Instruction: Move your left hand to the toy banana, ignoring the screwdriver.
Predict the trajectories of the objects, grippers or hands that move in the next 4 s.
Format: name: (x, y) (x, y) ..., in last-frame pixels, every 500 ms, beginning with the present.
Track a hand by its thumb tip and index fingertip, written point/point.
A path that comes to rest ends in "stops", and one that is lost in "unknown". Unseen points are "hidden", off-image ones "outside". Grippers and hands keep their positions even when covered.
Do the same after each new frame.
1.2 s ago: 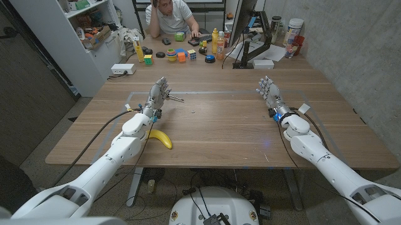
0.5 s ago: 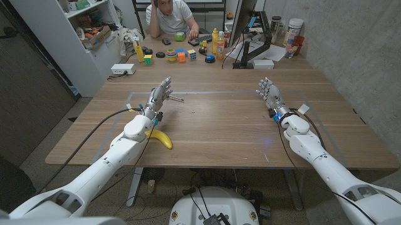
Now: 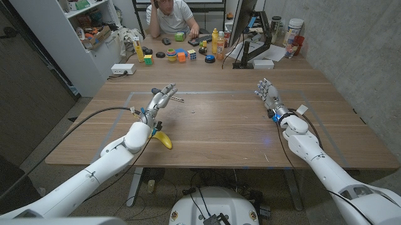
left robot hand: (177, 90)/(174, 84) (179, 95)/(175, 86) (181, 102)/(177, 90) (184, 109)/(179, 94) (178, 117)/(174, 103) (172, 126)/(170, 112) (170, 130)/(168, 116) (170, 134)/(168, 120) (170, 135)/(168, 122)

